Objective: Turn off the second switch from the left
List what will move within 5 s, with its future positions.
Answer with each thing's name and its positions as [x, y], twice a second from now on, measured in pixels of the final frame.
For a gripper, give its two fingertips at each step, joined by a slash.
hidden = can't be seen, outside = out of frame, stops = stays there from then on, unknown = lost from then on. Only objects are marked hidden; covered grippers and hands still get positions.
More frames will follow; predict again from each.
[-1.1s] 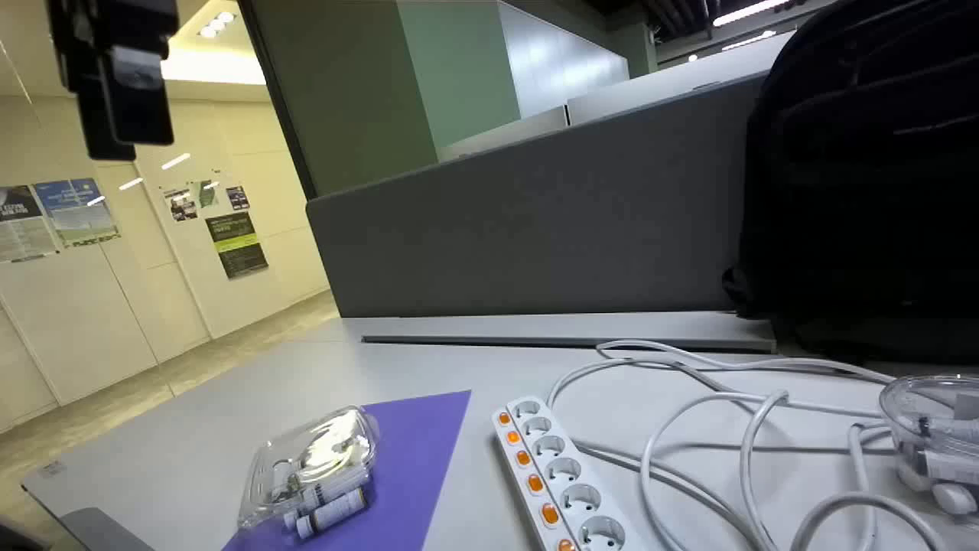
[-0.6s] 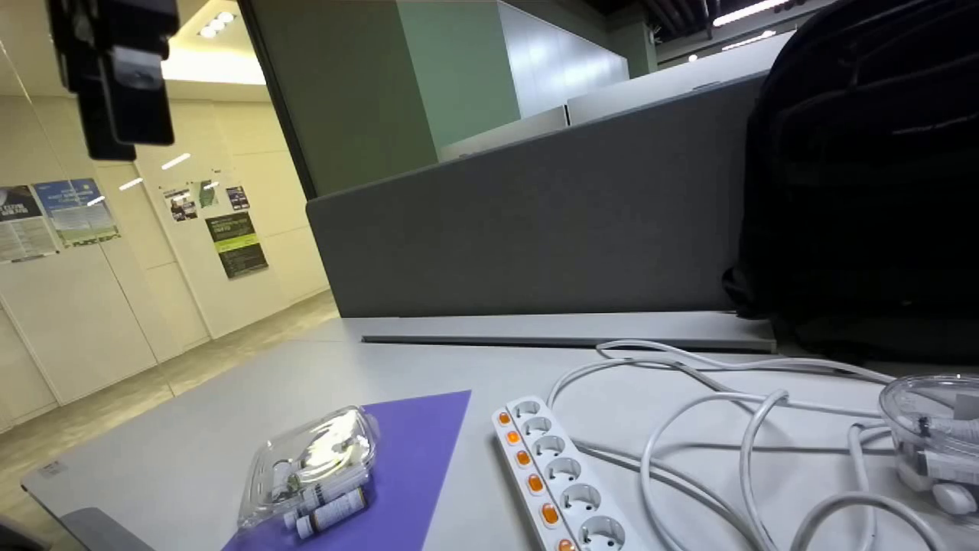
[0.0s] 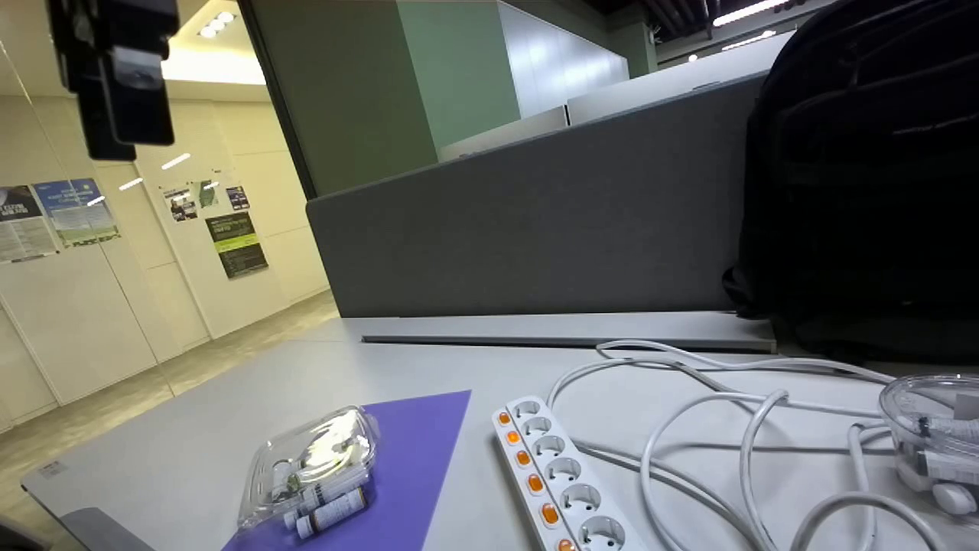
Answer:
gripper: [150, 142]/[117, 158] [225, 147]/[182, 161] [406, 176]/[351, 184] [463, 271]/[411, 261] [483, 305]/[434, 291] [493, 329]/[459, 318] [502, 348]/[493, 345] [526, 377]/[526, 377] [529, 383]/[528, 383] [526, 396]/[525, 396] [515, 419]/[515, 419]

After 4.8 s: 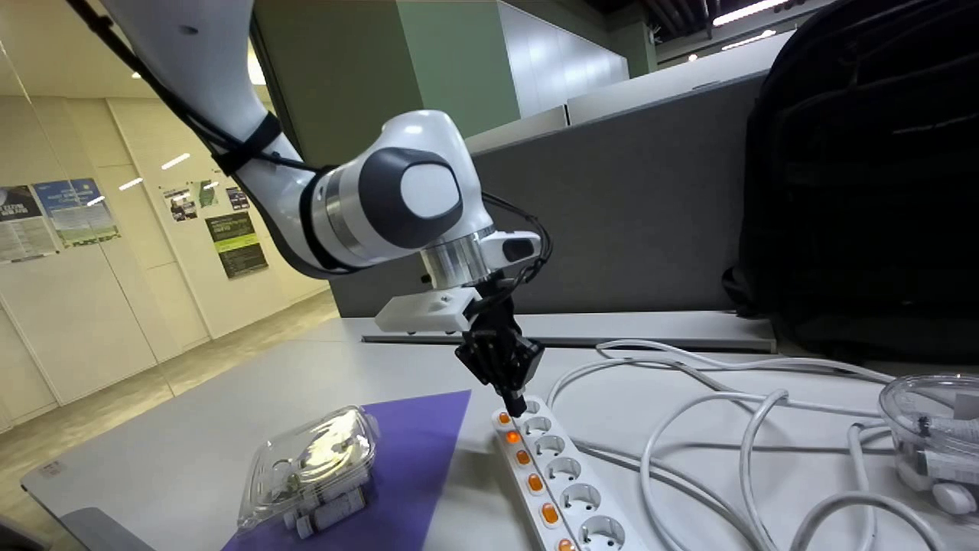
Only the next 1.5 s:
gripper: [520, 411]/[519, 411] [510, 431]/[509, 431] stops

